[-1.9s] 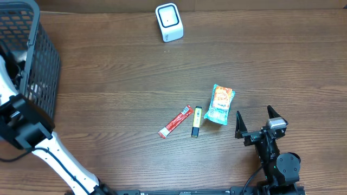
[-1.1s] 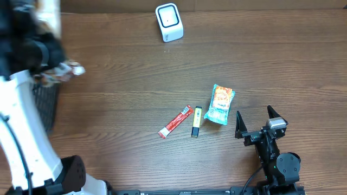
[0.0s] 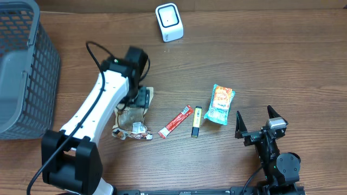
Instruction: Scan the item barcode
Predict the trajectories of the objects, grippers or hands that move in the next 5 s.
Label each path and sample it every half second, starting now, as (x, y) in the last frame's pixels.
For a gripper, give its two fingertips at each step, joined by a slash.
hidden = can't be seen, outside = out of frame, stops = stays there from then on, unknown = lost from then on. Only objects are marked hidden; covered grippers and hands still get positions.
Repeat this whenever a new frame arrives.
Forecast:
red stick packet: (176, 121) (176, 121) (176, 121) (176, 121) (168, 121) (158, 120) (148, 120) stops
robot's left gripper: (121, 101)/(143, 102) (171, 100)/(171, 100) (188, 114)/(189, 114) (185, 119)/(185, 119) (176, 118)/(177, 118) (161, 115)/(161, 115) (156, 107)/(156, 107) (191, 113)/(196, 113) (198, 122)/(201, 123) (187, 121)/(190, 121) (198, 113)/(198, 113)

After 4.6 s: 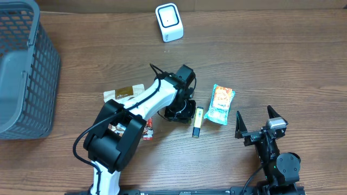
yellow highlighter: (198, 122) (198, 122) (198, 122) (197, 122) (190, 121) (177, 119) (164, 118) (159, 118) stops
robot's left gripper: (188, 120)/(188, 120) (202, 116)/(202, 116) (203, 122)/(203, 122) (205, 122)/(205, 122) (200, 122)/(200, 122) (182, 120)/(182, 120) (169, 117)/(169, 117) (164, 116)/(164, 116) (162, 104)/(162, 104) (106, 87)/(106, 87) (84, 90)/(84, 90)

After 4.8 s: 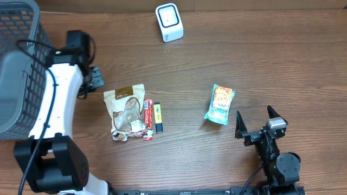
robot's left gripper: (89, 90)/(89, 90) (77, 92)/(82, 90) (65, 99)/(92, 87) stops
robot's right gripper: (239, 113)/(268, 107) (239, 113)/(268, 107) (239, 113)/(268, 107) (239, 113)/(268, 107) (239, 113)/(268, 107) (239, 113)/(268, 107) (238, 113)/(267, 107) (238, 113)/(266, 107) (253, 110)/(285, 103) (278, 105)/(316, 100) (240, 70)/(271, 71)

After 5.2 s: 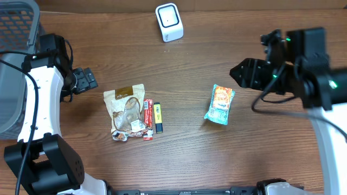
small orange pack: (222, 97) (222, 97) hidden hidden hidden hidden (165, 89) (161, 90) (157, 92) (157, 92) (157, 95)
robot's right gripper: (231, 74)/(246, 76) (214, 90)/(227, 93) (209, 98)/(219, 99) (213, 99)/(221, 100) (218, 98)/(218, 98) (192, 79)/(192, 79) (165, 86)/(165, 86) (163, 91)/(163, 91) (158, 91)/(158, 91) (156, 92)/(156, 92) (157, 94)/(159, 94)

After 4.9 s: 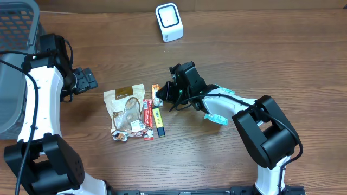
robot's right gripper: (158, 95)/(158, 95) (156, 94)/(160, 95) (161, 93)/(166, 95) (167, 92)/(177, 95) (153, 81)/(174, 81) (152, 91)/(172, 90) (148, 95)/(166, 93) (152, 98)/(166, 96) (154, 100)/(168, 98) (150, 78)/(170, 76) (193, 71)/(217, 74)

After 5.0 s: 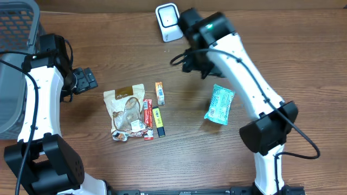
teal packet: (220, 105) (220, 105) (220, 105) (220, 105) (220, 105) (220, 105) (220, 105) (222, 104) (223, 101) (227, 98) (234, 98)
robot's right gripper: (193, 71)/(217, 74) (201, 60)/(233, 68) (218, 89)/(250, 97) (216, 93)/(243, 102) (211, 92)/(236, 100) (209, 99)/(235, 107) (210, 105)/(234, 111) (213, 106)/(230, 109) (214, 101)/(230, 103) (219, 97)/(235, 99) (234, 96)/(250, 100)

